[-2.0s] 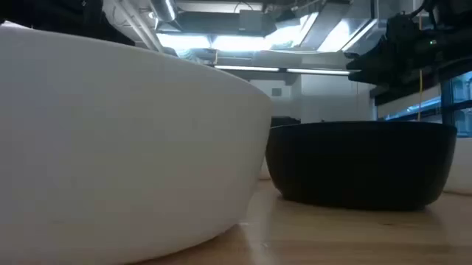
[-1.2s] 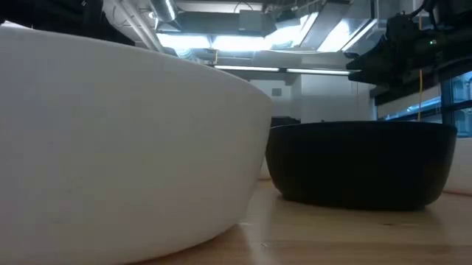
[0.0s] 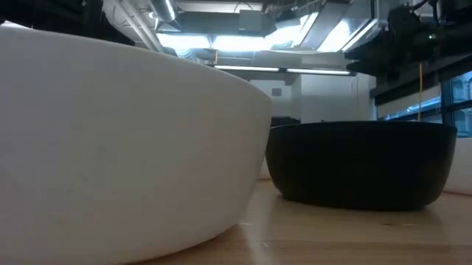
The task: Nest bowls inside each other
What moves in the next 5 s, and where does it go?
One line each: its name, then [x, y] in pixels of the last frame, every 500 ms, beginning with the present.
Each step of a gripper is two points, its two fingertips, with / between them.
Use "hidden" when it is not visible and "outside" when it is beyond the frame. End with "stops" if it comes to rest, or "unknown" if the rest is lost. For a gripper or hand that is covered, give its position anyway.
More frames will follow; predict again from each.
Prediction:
white bowl: hidden hidden hidden hidden hidden hidden hidden [311, 97] [263, 106] [251, 131] [249, 150]
robot's right gripper: [344, 57]/[345, 67] [344, 64]/[346, 75] [351, 90]/[355, 98] [356, 129]/[358, 132] [362, 153]/[363, 151] [364, 158]/[365, 156] [363, 156]/[363, 156] [304, 86]/[304, 87] [249, 86]/[249, 86] [245, 122]/[245, 122] [243, 121]/[244, 123]

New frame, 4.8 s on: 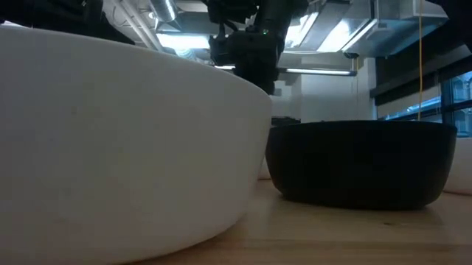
white bowl: [470, 166] [470, 166] [470, 166] [470, 166] [470, 166] [469, 166] [469, 166] [439, 128] [409, 90] [353, 72] [285, 84]
black bowl: [361, 165] [361, 165] [361, 165] [361, 165] [361, 165] [361, 165] [361, 165] [356, 165] [350, 164] stops
robot's right gripper: [243, 122]/[244, 123] [244, 102]/[247, 108] [288, 68]/[291, 70] [358, 74]/[359, 80] [439, 119]/[437, 125] [465, 143]/[465, 142] outside outside [419, 110]/[419, 110] [351, 79]/[351, 79] [289, 89]/[289, 89]

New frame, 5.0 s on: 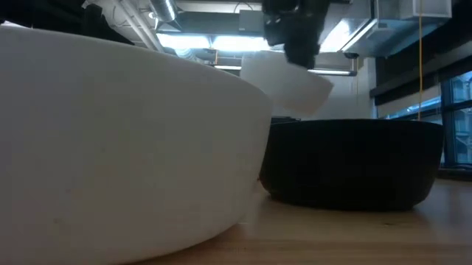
white bowl: [285, 84] [259, 124] [250, 137] stops
robot's left gripper: [131, 46]/[135, 45] [131, 46]/[135, 45] [131, 46]/[135, 45] [131, 46]/[135, 45] [131, 46]/[135, 45] [134, 45]/[137, 43] [140, 32]/[141, 27] [164, 37]/[163, 32] [181, 80]/[180, 77] [165, 119]/[166, 115] [161, 145]/[162, 144]
robot's right gripper: [289, 89]/[289, 89] [266, 115]/[266, 115] [262, 124]/[262, 124] [259, 122]/[260, 123] [249, 100]/[251, 104] [254, 35]/[253, 45] outside/[299, 12] [333, 21]/[330, 36] [335, 29]/[331, 44] stops

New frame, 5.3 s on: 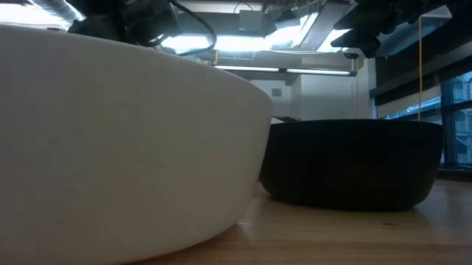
white bowl: hidden hidden hidden [230, 37] [244, 76] [252, 87] [251, 113] [249, 131] stops
robot's left gripper: [159, 154]/[160, 153] [173, 148]/[173, 148] [197, 87]/[197, 87] [221, 53]/[221, 53] [235, 86]/[235, 86] [242, 85]/[242, 85] [236, 117]/[236, 117] [246, 111]/[247, 110] [248, 107]/[250, 106] [243, 53]/[245, 45] [218, 30]/[216, 15]
robot's right gripper: [335, 30]/[331, 44] [334, 31]/[331, 46] [333, 37]/[329, 47] [331, 39]/[329, 49] [334, 44]/[332, 54] [335, 45]/[332, 55] [338, 51]/[336, 60] stops

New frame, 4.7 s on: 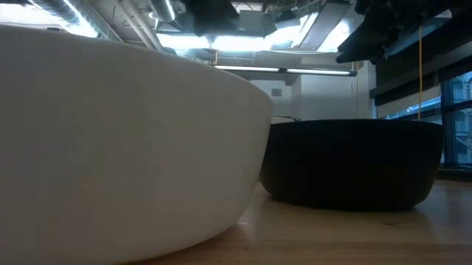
white bowl: [107, 145] [107, 145] [107, 145] [107, 144] [107, 144] [107, 143] [148, 124] [199, 100] [249, 76] [248, 110] [240, 124]
robot's left gripper: [236, 31]/[238, 20] [200, 46]/[194, 33] [174, 105]/[162, 93] [175, 129]/[162, 115] [173, 162]/[160, 157] [173, 160]/[169, 158] [174, 142]/[174, 142] [245, 36]/[245, 36] [243, 67]/[243, 67] [227, 111]/[227, 111] [221, 114]/[222, 113]

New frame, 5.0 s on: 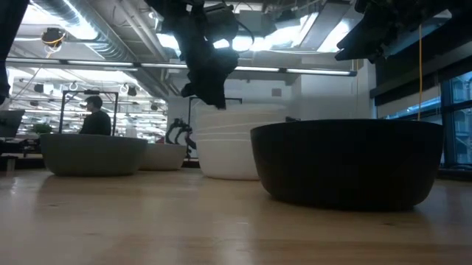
robot's left gripper: [221, 114]/[222, 113] [226, 111]/[228, 110] [223, 74]/[225, 73] [178, 72]/[179, 71] [176, 112]/[178, 112] [176, 117]/[179, 118] [175, 118]/[183, 119] [178, 119]/[186, 120] [165, 134]/[173, 136] [164, 141]/[172, 143] [165, 144]/[170, 145]

